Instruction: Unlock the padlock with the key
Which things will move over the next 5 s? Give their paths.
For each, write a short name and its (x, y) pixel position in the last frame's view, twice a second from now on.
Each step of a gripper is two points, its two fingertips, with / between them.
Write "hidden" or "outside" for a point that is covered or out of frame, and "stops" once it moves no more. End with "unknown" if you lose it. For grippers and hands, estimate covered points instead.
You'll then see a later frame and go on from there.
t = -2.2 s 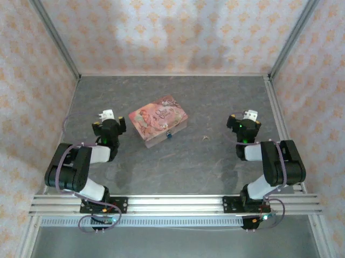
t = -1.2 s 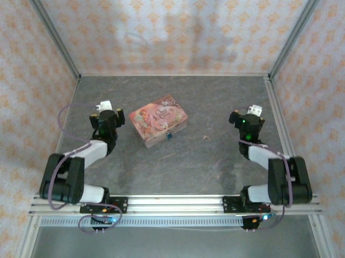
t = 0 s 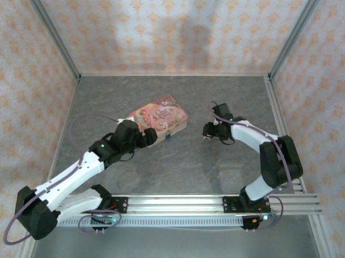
small metal keys: (206, 138) (206, 138) (206, 138) (206, 138) (206, 138) (196, 126) (187, 114) stops
robot's left gripper: (138, 139)/(154, 134) (139, 140)/(155, 135) (139, 140)/(155, 135) (139, 141)/(155, 135) (139, 141)/(154, 136) (142, 136)/(158, 130) (160, 122)/(172, 117) (172, 115)/(177, 113) (179, 111)/(182, 110) (180, 110)/(184, 109) (185, 111)/(186, 111)
robot's right gripper: (206, 133)/(215, 135) (204, 134)/(210, 134) (205, 137)/(211, 136) (206, 136)/(210, 136) (208, 135)/(208, 135) (204, 120)/(204, 120) (190, 117)/(190, 117) stops

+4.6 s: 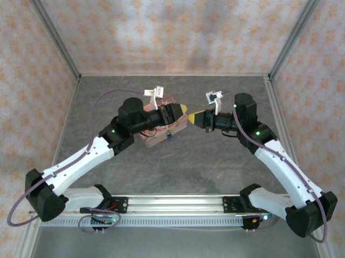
small metal keys: (186, 114) (187, 113) (181, 112) (183, 112) (185, 111) (184, 110) (185, 109) (186, 109) (190, 107) (188, 109) (186, 108)
robot's left gripper: (182, 109)/(186, 108) (185, 111)/(186, 111) (179, 108)/(180, 108) (180, 110)/(180, 110) (183, 106)/(184, 106) (183, 104)/(184, 104) (184, 104)/(184, 104) (180, 103)/(185, 105) (166, 100)/(179, 99) (177, 107)/(187, 103) (180, 105)/(185, 102)
robot's right gripper: (190, 117)/(190, 117) (190, 117)/(190, 117) (195, 115)/(199, 113) (193, 104)/(195, 102) (187, 108)/(187, 107) (186, 112)/(185, 110) (185, 111)/(185, 110) (186, 110)/(186, 110) (194, 108)/(194, 108) (190, 111)/(190, 111) (189, 108)/(189, 108)

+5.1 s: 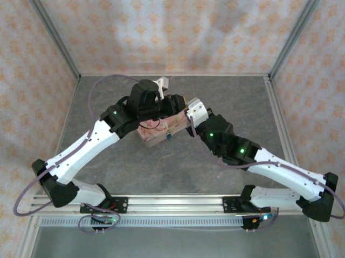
small metal keys: (185, 108) (184, 107) (182, 107) (180, 108) (180, 106) (181, 104) (180, 103) (180, 103) (180, 102) (180, 102) (184, 102)
robot's left gripper: (180, 105)/(186, 103) (182, 105)/(185, 103) (183, 103)/(183, 103) (179, 104)/(179, 104) (179, 102)/(179, 102) (181, 96)/(181, 96) (180, 96)/(181, 96) (179, 96)/(179, 96) (179, 95)/(179, 95) (175, 96)/(180, 95) (153, 105)/(164, 103)
robot's right gripper: (189, 108)/(189, 108) (187, 108)/(187, 108) (185, 110)/(186, 109) (198, 107)/(207, 103) (187, 103)/(190, 103) (186, 98)/(183, 99) (182, 100)/(180, 100) (180, 102)/(179, 102) (179, 102)/(178, 102) (181, 102)/(181, 102) (186, 104)/(186, 104)

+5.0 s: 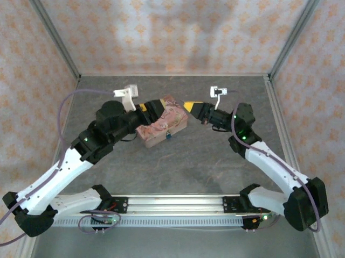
pink illustrated box: (158, 120) (158, 120) (158, 120) (160, 120) (162, 119) (165, 119) (166, 119) (168, 116) (171, 116) stops
small metal keys: (184, 102) (182, 94) hidden hidden hidden hidden hidden hidden hidden hidden hidden
small blue padlock: (169, 135) (169, 135) (169, 135) (168, 135) (167, 136) (167, 136) (168, 136) (171, 134) (175, 131) stops
robot's left gripper: (153, 104)/(164, 102) (152, 154)/(162, 153) (151, 152)/(159, 151) (143, 145)/(151, 143) (142, 140)/(150, 138) (149, 142)/(165, 140) (157, 139)/(174, 140) (168, 135)/(180, 137) (174, 134)/(181, 136) (176, 132)/(181, 133) (174, 132)/(180, 133)
robot's right gripper: (186, 104)/(186, 104) (187, 95)/(187, 95) (168, 79)/(168, 79) (158, 89)/(158, 89) (170, 93)/(170, 93) (171, 90)/(171, 90) (171, 90)/(171, 90) stops

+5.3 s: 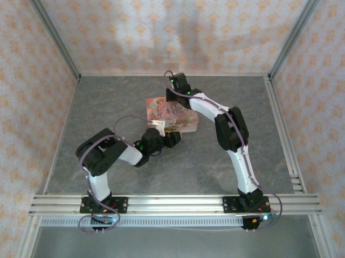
pink illustrated box: (172, 114) (171, 114) (173, 114) (175, 112) (176, 112) (175, 113) (174, 113) (177, 111) stops
small blue padlock: (174, 131) (172, 131) (174, 131) (179, 130) (181, 129) (179, 129) (176, 129) (180, 129) (182, 128) stops
robot's left gripper: (174, 132)/(180, 132) (167, 132)/(178, 134) (170, 130)/(181, 132) (177, 130)/(185, 132) (180, 131)/(187, 132) (179, 131)/(187, 131) (170, 128)/(181, 129) (177, 127)/(186, 128) (178, 128)/(189, 130) (178, 130)/(189, 132) (181, 129)/(191, 130)
robot's right gripper: (170, 93)/(170, 93) (170, 93)/(170, 93) (171, 92)/(171, 92) (171, 92)/(171, 92) (172, 93)/(172, 93) (172, 92)/(172, 92) (172, 93)/(172, 93) (172, 92)/(172, 92) (174, 88)/(174, 88) (184, 86)/(184, 86) (185, 86)/(185, 86)

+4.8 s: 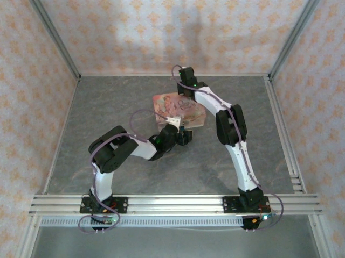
small blue padlock: (182, 128) (185, 126) (183, 127) (178, 129) (177, 129) (179, 129) (182, 128) (181, 127) (175, 128) stops
robot's left gripper: (179, 129)/(190, 131) (186, 128)/(194, 129) (178, 130)/(187, 130) (176, 129)/(187, 131) (172, 127)/(183, 130) (176, 127)/(185, 129) (182, 128)/(191, 130) (184, 127)/(193, 129) (176, 128)/(185, 129) (176, 128)/(181, 128) (176, 130)/(178, 130)
robot's right gripper: (185, 86)/(185, 86) (185, 86)/(185, 86) (183, 87)/(183, 87) (182, 88)/(182, 88) (181, 89)/(181, 88) (180, 88)/(180, 88) (180, 88)/(180, 88) (180, 88)/(180, 88) (178, 90)/(178, 90) stops

